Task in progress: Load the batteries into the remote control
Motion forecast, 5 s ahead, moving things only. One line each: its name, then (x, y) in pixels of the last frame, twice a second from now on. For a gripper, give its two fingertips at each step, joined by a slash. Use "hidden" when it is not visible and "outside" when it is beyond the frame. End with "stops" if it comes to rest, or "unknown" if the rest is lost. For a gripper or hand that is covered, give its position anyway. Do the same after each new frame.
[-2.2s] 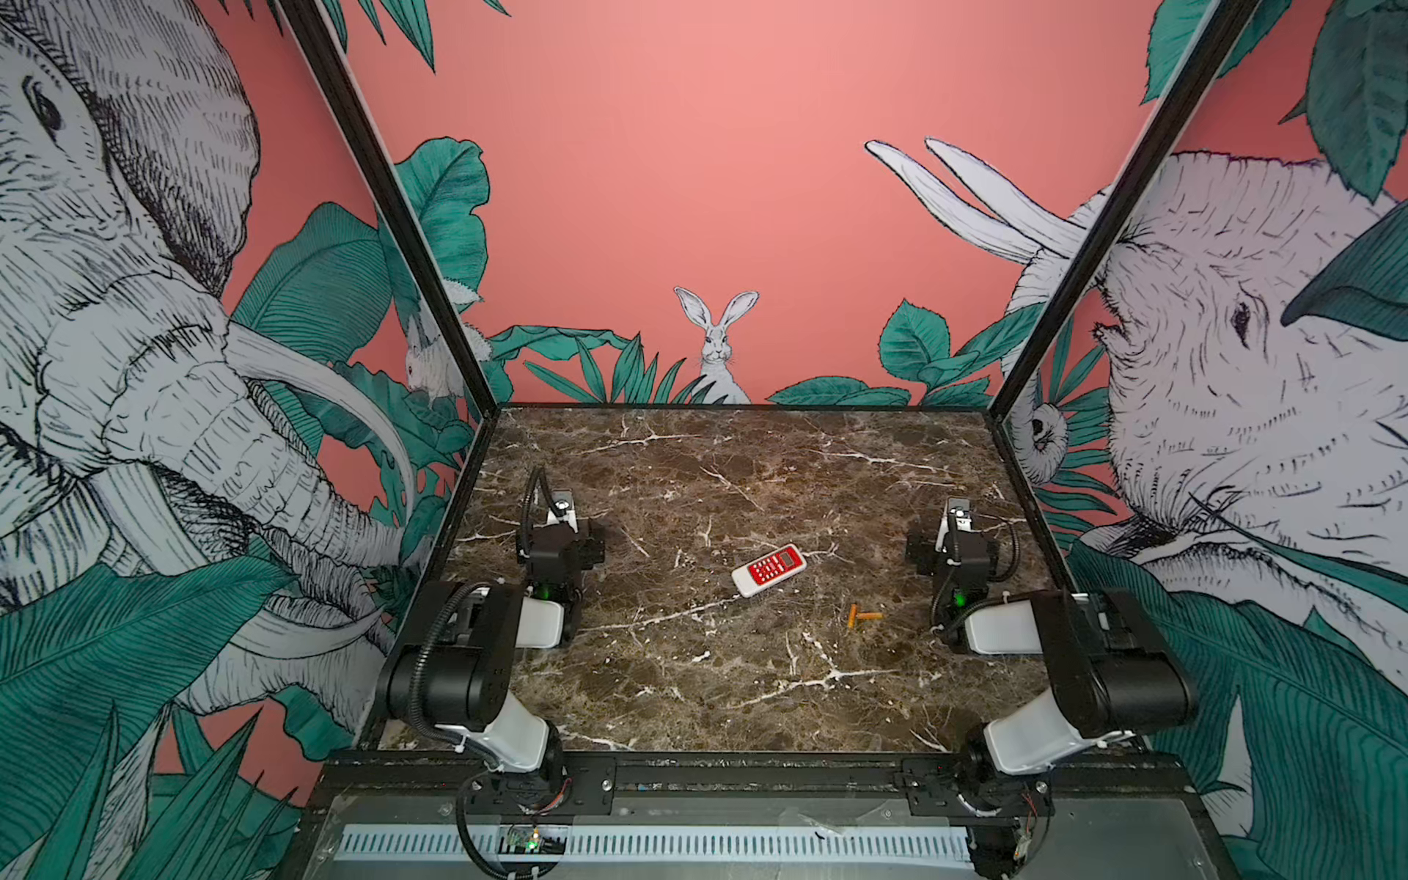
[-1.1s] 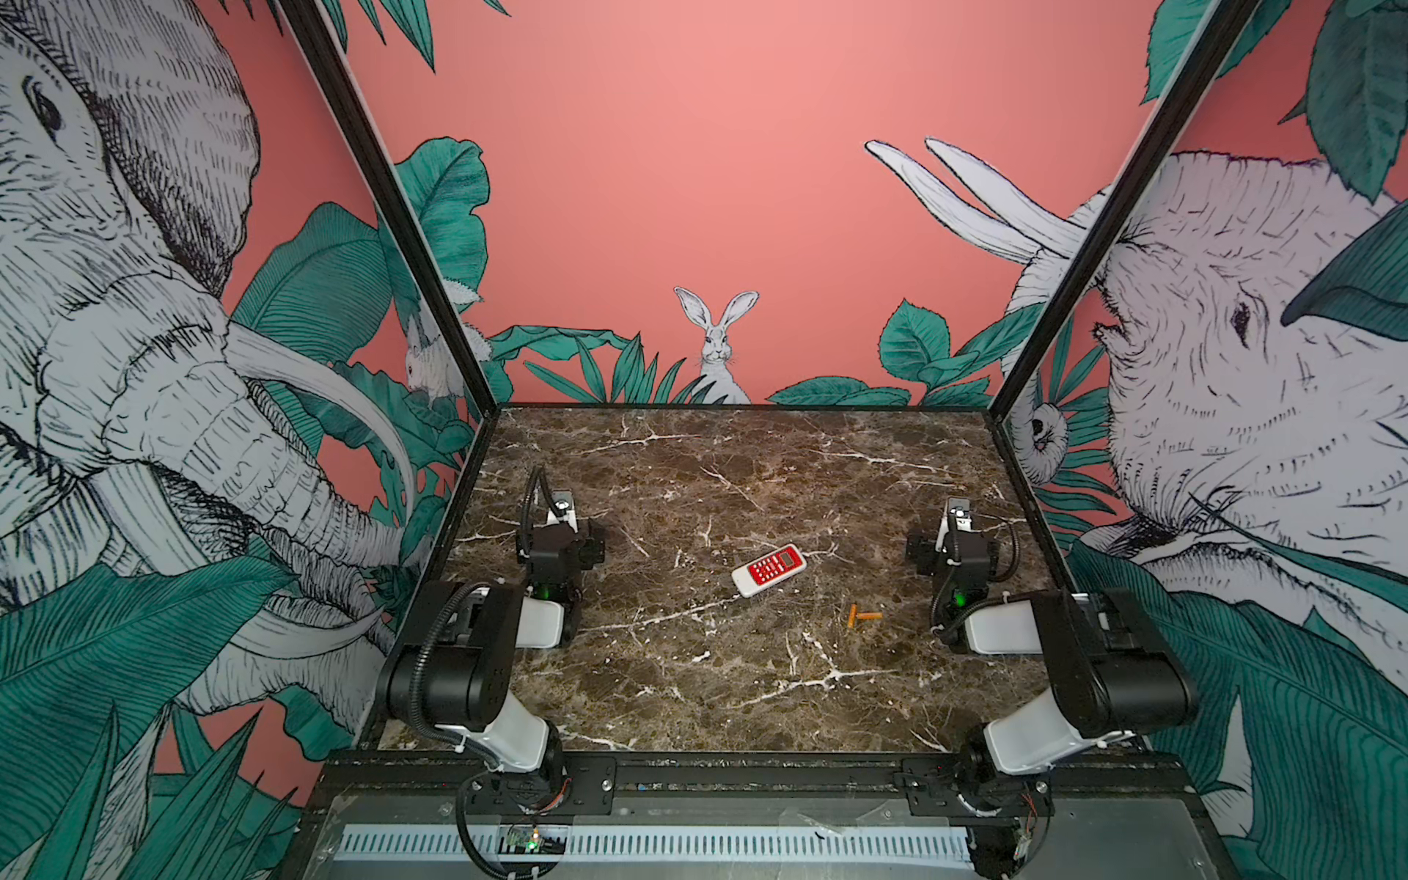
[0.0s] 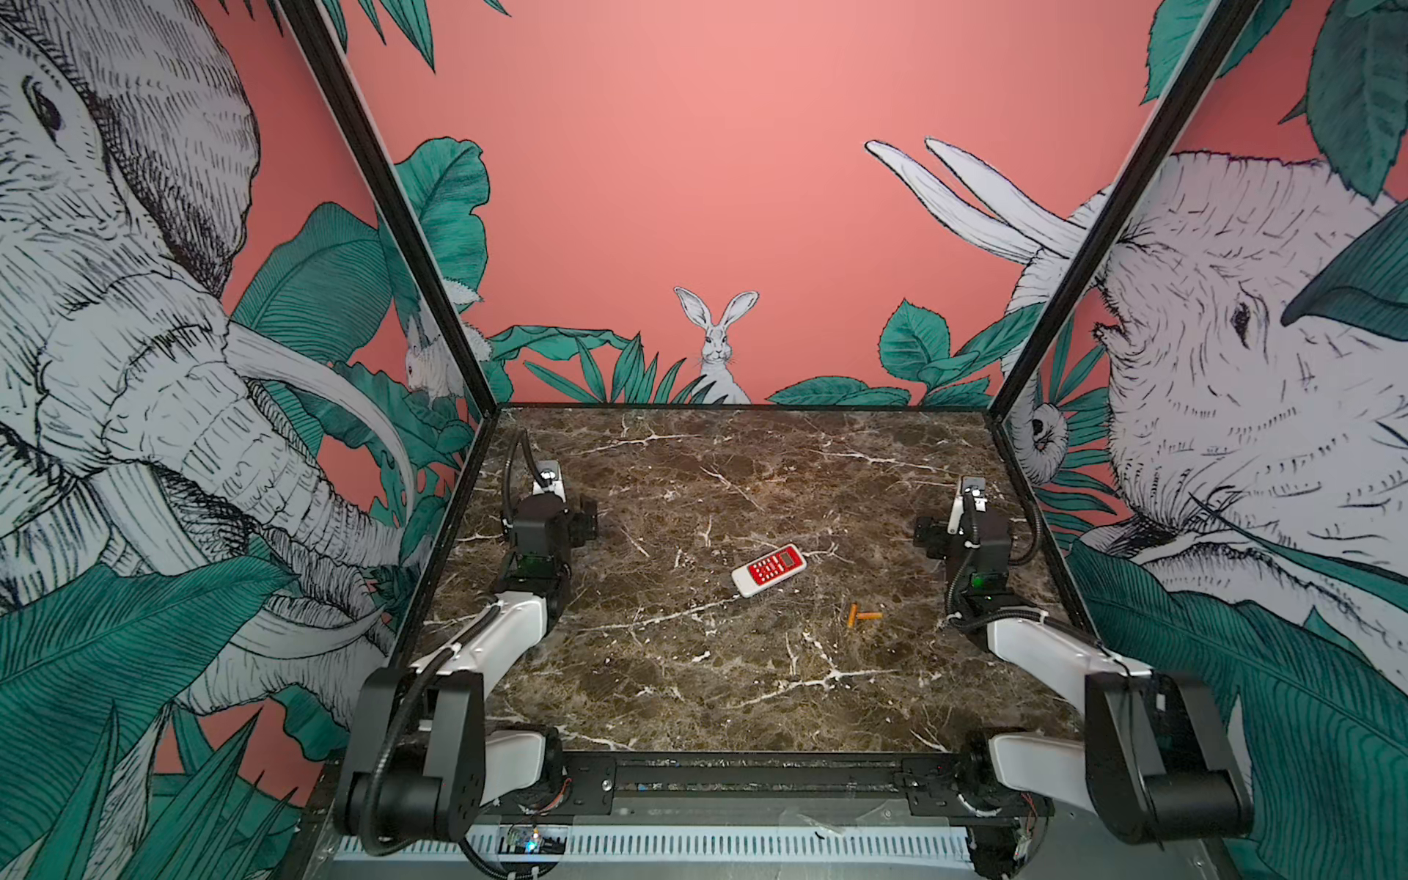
red and white remote control: (768, 570) (768, 570) (768, 570) (768, 570) (768, 570) (768, 570) (769, 572) (768, 575) (761, 565) (761, 547) (768, 537)
robot's left gripper: (521, 500)/(577, 497) (578, 514)/(632, 515) (699, 531)/(744, 557) (763, 537)/(799, 566) (774, 547)/(806, 573) (777, 551)/(803, 575) (778, 553)/(799, 573) (779, 554)/(798, 572) (763, 547)/(785, 562) (765, 525)/(788, 536) (768, 505)/(786, 520)
robot's right gripper: (928, 507)/(984, 516) (890, 501)/(945, 504) (844, 550)/(894, 544) (837, 587)/(885, 581) (834, 586)/(880, 581) (834, 585)/(880, 581) (835, 585)/(881, 581) (837, 582)/(884, 579) (826, 578)/(867, 572) (796, 576)/(815, 557) (798, 579)/(803, 543)

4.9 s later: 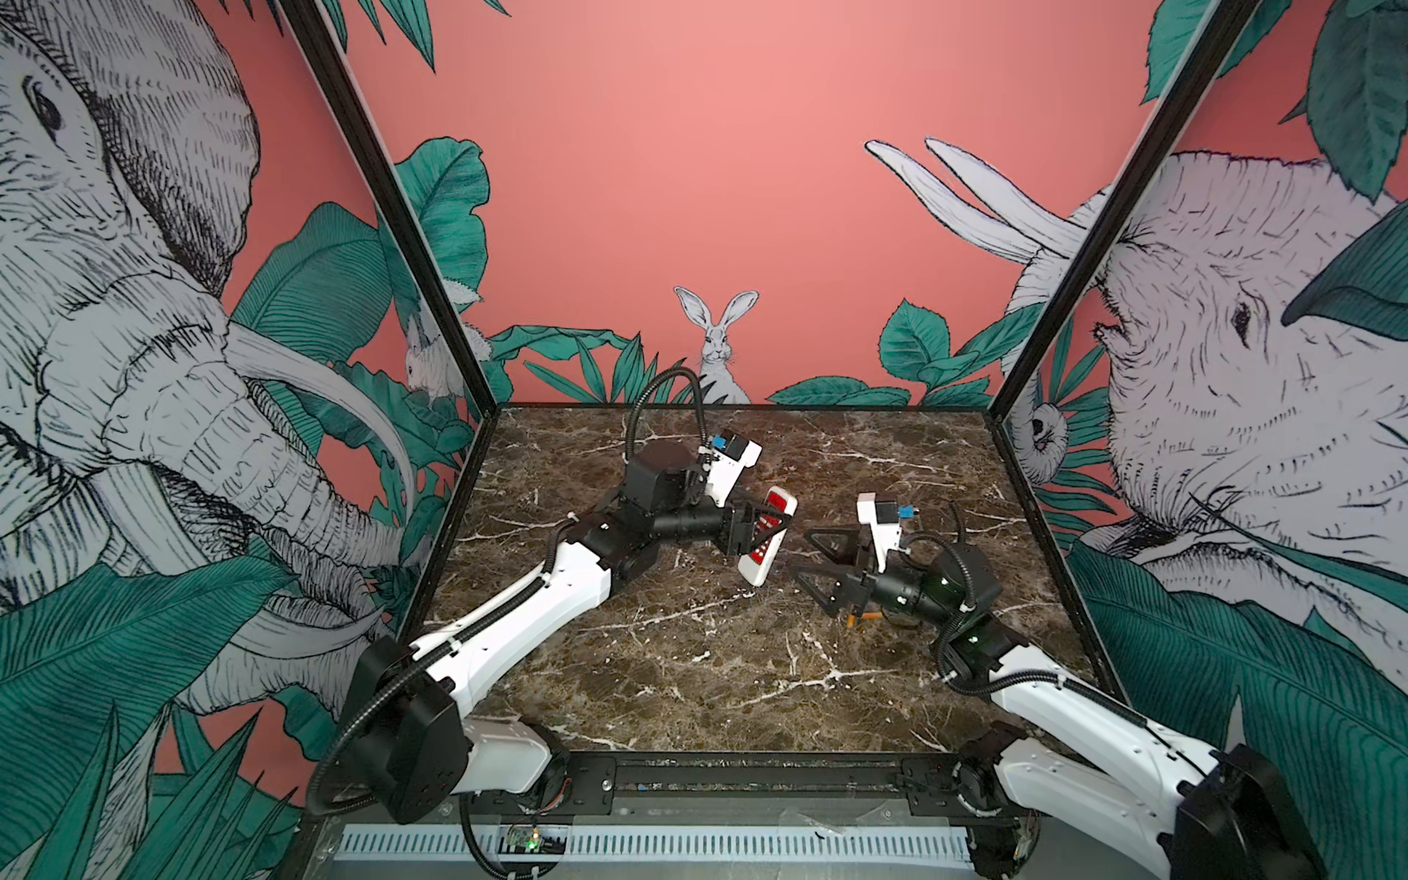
robot's left gripper: (771, 506)/(789, 520) (776, 508)/(789, 526) (781, 505)/(792, 524) (783, 504)/(793, 523) (785, 502)/(794, 521) (786, 502)/(794, 521) (761, 497)/(788, 529) (743, 508)/(768, 527) (748, 514)/(768, 522) (760, 517)/(771, 520) (762, 526)/(768, 528)
robot's right gripper: (798, 578)/(805, 544) (792, 587)/(789, 546) (785, 581)/(773, 543) (779, 589)/(765, 553) (774, 590)/(761, 560) (772, 586)/(762, 563) (769, 574)/(772, 552) (771, 566)/(788, 544) (768, 572)/(786, 548) stops

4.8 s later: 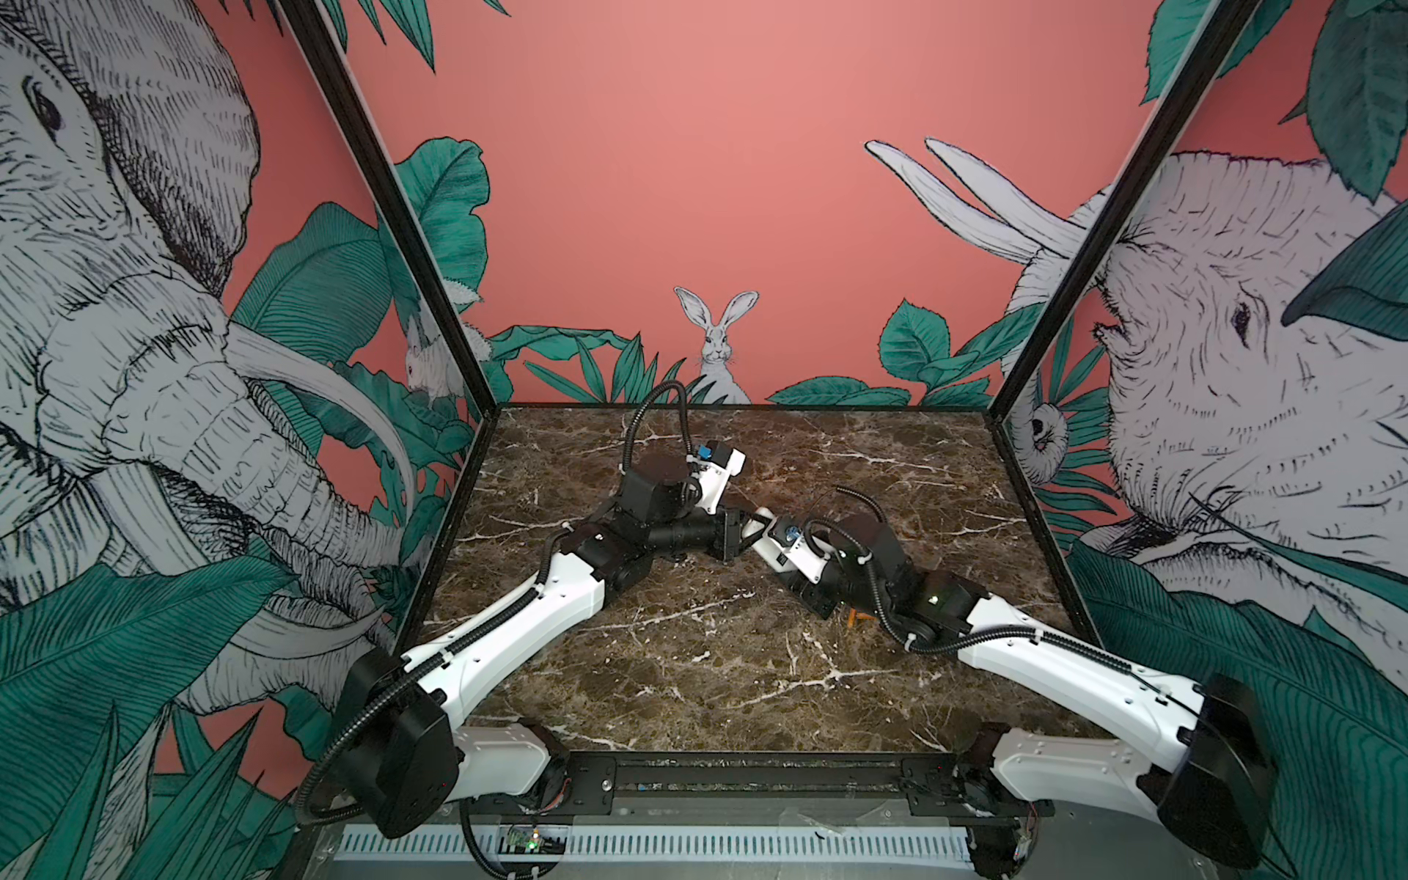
red and white remote control: (774, 543) (770, 550) (752, 570) (742, 551) (744, 545) stops
white battery cover: hidden hidden (772, 585) (766, 560) (768, 554) (769, 551) (769, 547) (773, 549) (772, 542) (776, 551) (781, 552)
robot's left gripper: (762, 520)/(770, 522) (759, 532)/(765, 533) (732, 549)/(738, 549) (722, 535)/(727, 535) stops
robot's right gripper: (773, 576)/(791, 550) (772, 587)/(791, 558) (774, 577)/(810, 551) (775, 573)/(802, 571) (771, 559)/(788, 558) stops

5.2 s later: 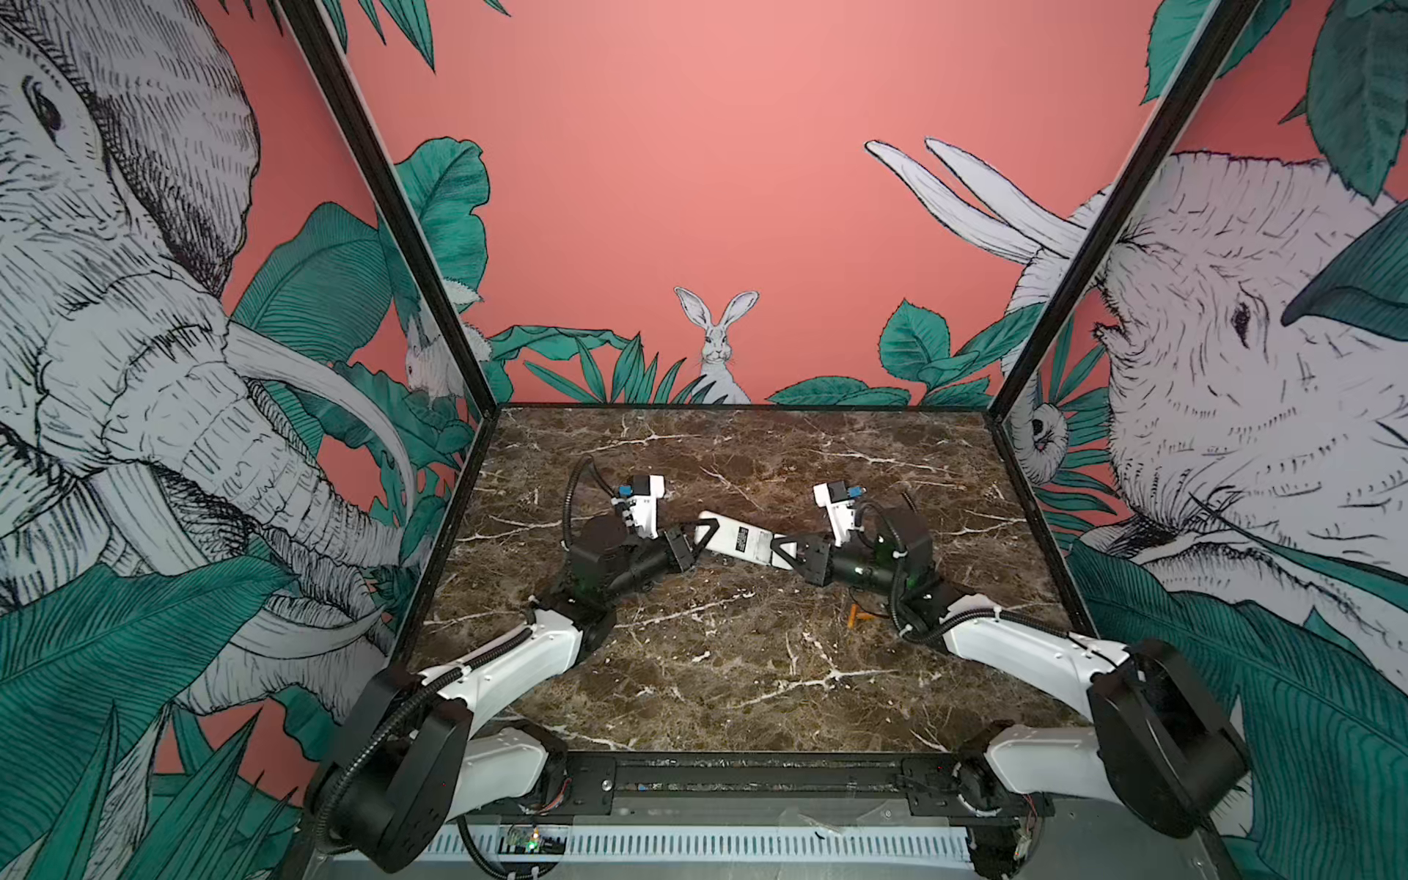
red and white remote control: (735, 537) (719, 568) (715, 585) (715, 585) (711, 594) (709, 601) (710, 610) stops
white battery cover: (783, 552) (788, 579) (783, 596) stops
robot's left gripper: (712, 524)/(716, 523) (702, 551)/(707, 550) (697, 570)/(703, 568) (698, 571)/(704, 570) (696, 577)/(701, 575) (692, 584)/(698, 582) (676, 604)/(693, 600) (654, 603)/(689, 598) (690, 573)/(725, 579) (712, 592)/(744, 600) (726, 599)/(757, 609)
robot's right gripper: (775, 547)/(775, 547) (776, 568)/(777, 568) (771, 587)/(771, 587) (769, 585)/(777, 586) (776, 578)/(798, 578) (784, 565)/(813, 560) (786, 564)/(816, 558) (803, 569)/(838, 562) (835, 600)/(874, 592) stops

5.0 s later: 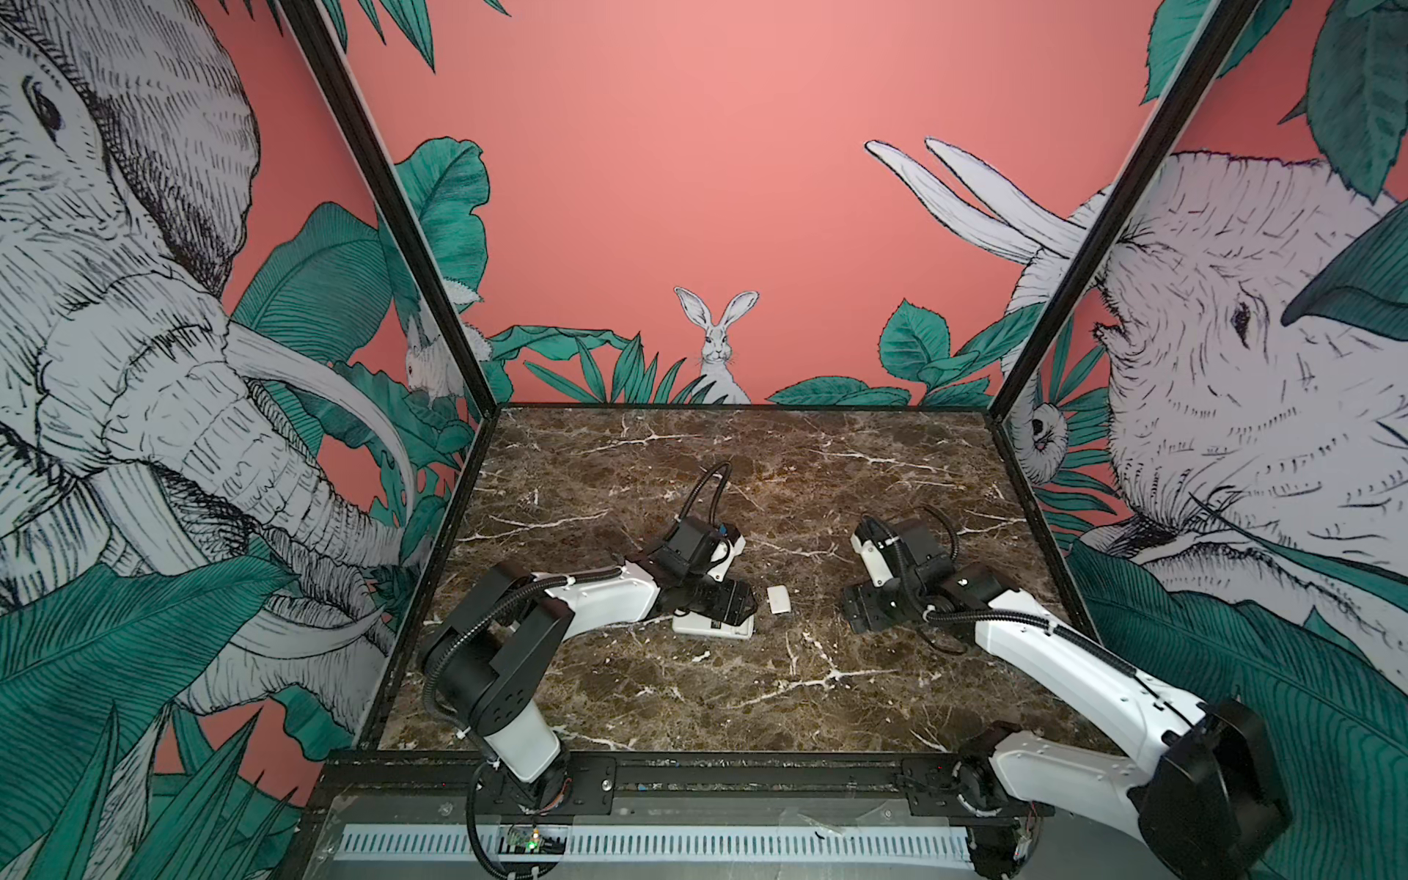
orange battery: hidden (851, 616) hidden hidden hidden (847, 616) (847, 616) (842, 614) (812, 603) (775, 594) (768, 596)
robot's left gripper: (726, 599)/(757, 609) (728, 597)/(758, 608) (701, 580)/(731, 591) (698, 581)/(727, 592) (697, 578)/(726, 588) (696, 577)/(725, 587) (695, 576)/(724, 586) (675, 580)/(706, 585) (669, 593)/(699, 595) (670, 603)/(698, 602) (680, 615)/(705, 612)
robot's right gripper: (838, 605)/(880, 594) (840, 597)/(883, 586) (840, 603)/(876, 594) (835, 609)/(862, 602) (833, 612)/(853, 607) (831, 610)/(842, 608) (833, 609)/(838, 608) (830, 609)/(832, 609) (796, 584)/(798, 584) (767, 581)/(768, 581) (763, 580)/(765, 580)

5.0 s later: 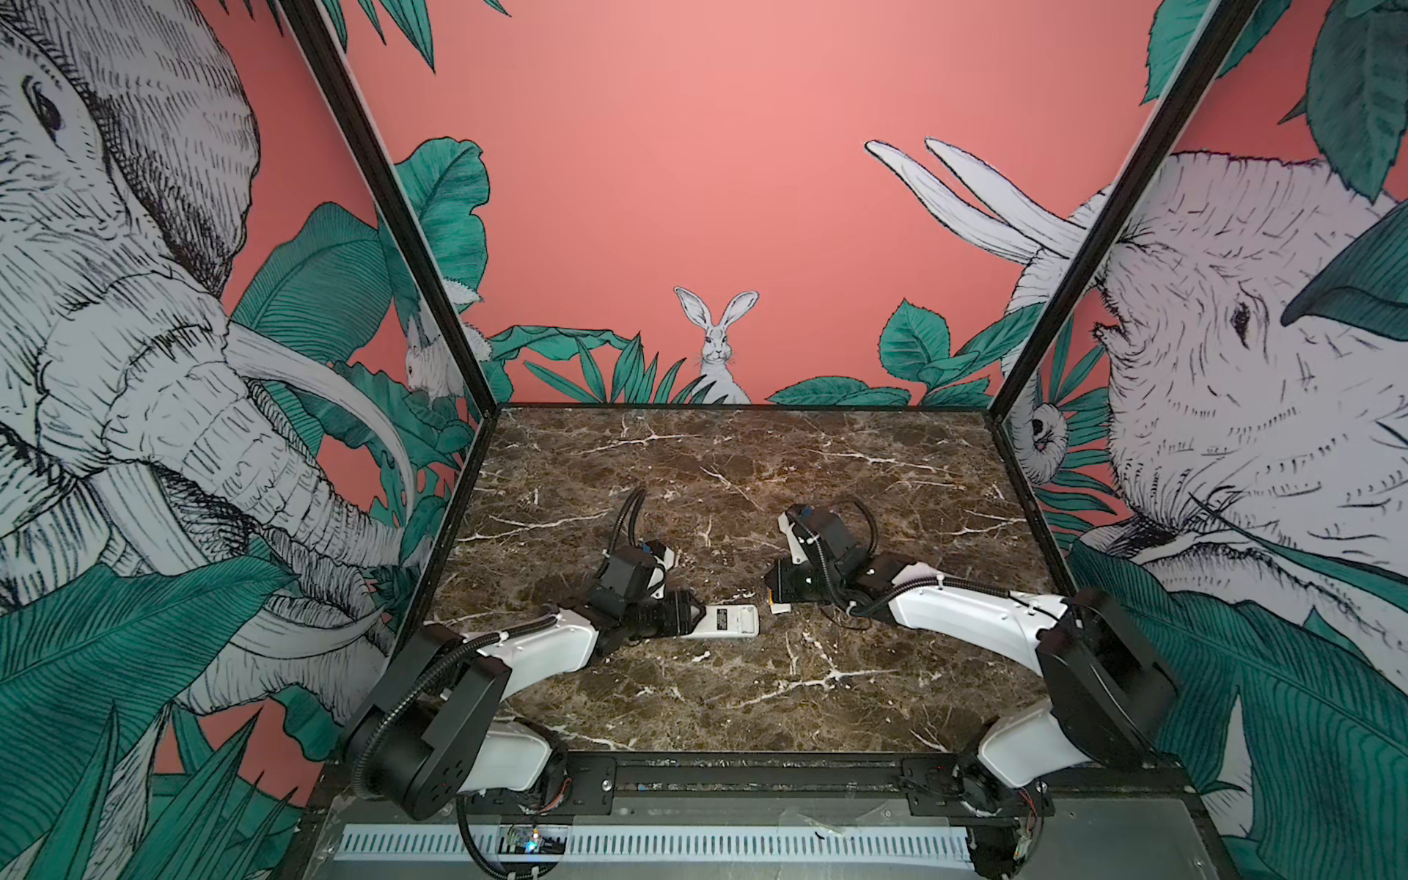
robot's right gripper: (763, 580)/(765, 580) (762, 583)/(763, 583) (747, 598)/(749, 598) stops

